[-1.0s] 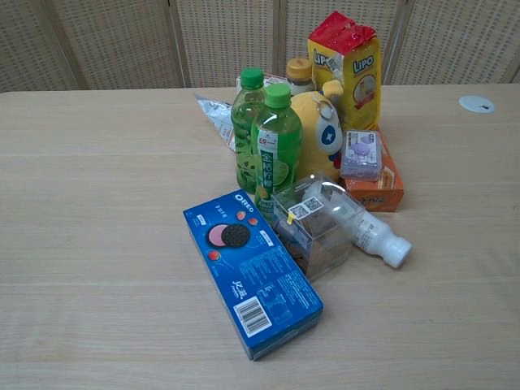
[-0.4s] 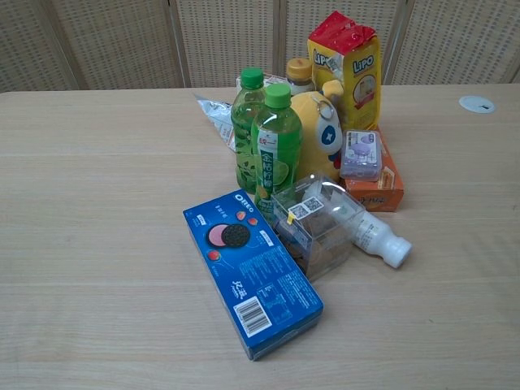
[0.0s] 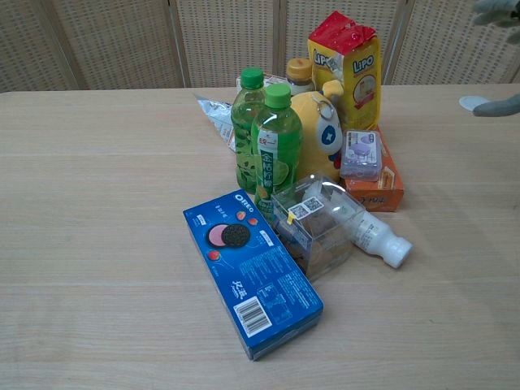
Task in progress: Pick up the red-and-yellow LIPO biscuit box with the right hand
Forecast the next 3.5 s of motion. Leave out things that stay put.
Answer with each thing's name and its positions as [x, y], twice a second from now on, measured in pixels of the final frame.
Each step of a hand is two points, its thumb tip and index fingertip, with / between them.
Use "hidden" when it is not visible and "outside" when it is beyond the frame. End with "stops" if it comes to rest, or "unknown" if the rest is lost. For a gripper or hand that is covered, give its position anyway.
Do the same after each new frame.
red-and-yellow LIPO biscuit box: [345, 75] [345, 75] [345, 75] [345, 75] [347, 77] [346, 65] [340, 30] [334, 10]
small purple plastic case: [362, 154] [362, 154] [362, 154] [362, 154] [365, 159] [369, 164] stops
five-fingered robot hand: [474, 111]/[474, 7] [401, 91]/[413, 16] [360, 71]/[383, 11] [336, 69]/[364, 11] [327, 57]/[358, 17] [323, 33]/[357, 12] [321, 4]/[355, 0] outside

